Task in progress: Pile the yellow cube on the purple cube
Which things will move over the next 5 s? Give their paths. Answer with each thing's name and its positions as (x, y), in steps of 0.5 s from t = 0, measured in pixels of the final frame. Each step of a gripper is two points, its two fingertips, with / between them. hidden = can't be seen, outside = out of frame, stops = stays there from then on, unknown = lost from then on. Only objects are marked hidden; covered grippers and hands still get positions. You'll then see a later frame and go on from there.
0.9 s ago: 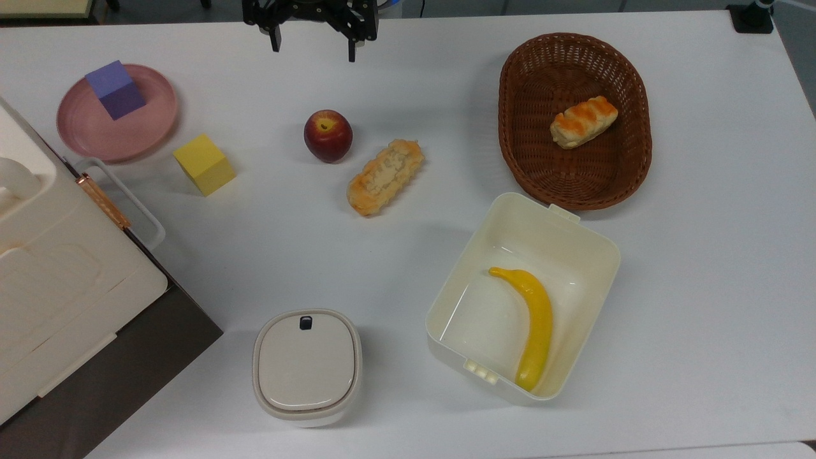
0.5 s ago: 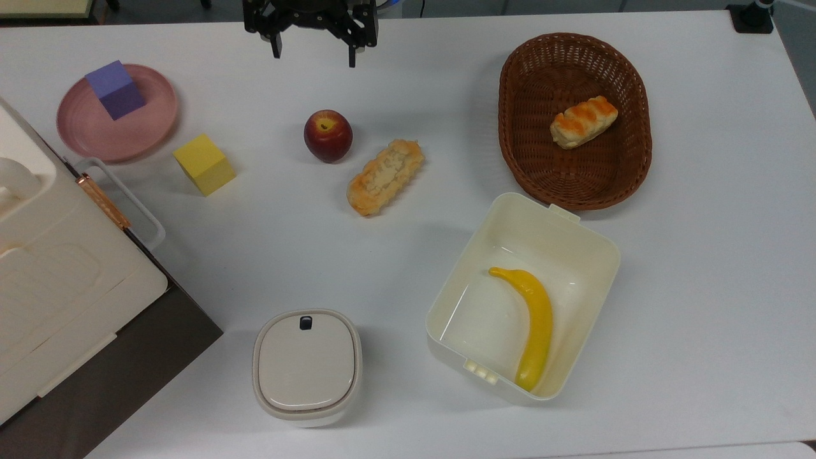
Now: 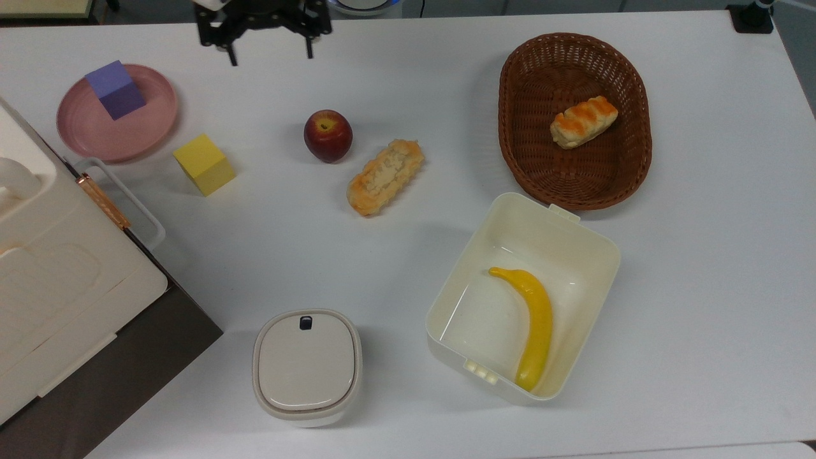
yellow cube: (205, 164) (205, 164) (205, 164) (205, 164) (204, 162) (184, 132) (120, 76) (92, 48) (91, 55) (95, 65) (97, 68)
gripper: (236, 59)/(304, 53) (165, 79)/(228, 62) (148, 127)/(205, 106) (165, 159)/(217, 137) (181, 161)/(216, 146) (166, 127)/(198, 115) (95, 67)/(128, 55) (64, 38)/(94, 24) (72, 49)/(102, 35) (60, 63)/(109, 39) (46, 48)/(102, 25)

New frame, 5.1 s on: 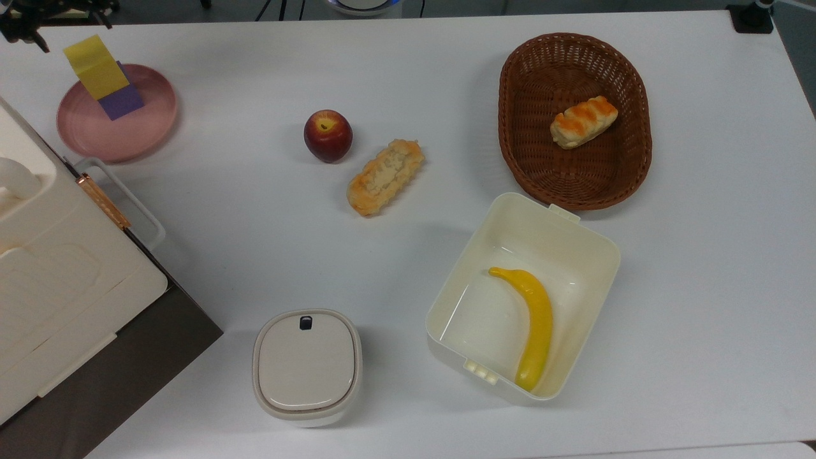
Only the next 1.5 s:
gripper: (51, 46)/(109, 26) (147, 84)/(213, 77) (258, 72)/(326, 76) (290, 51)/(359, 56)

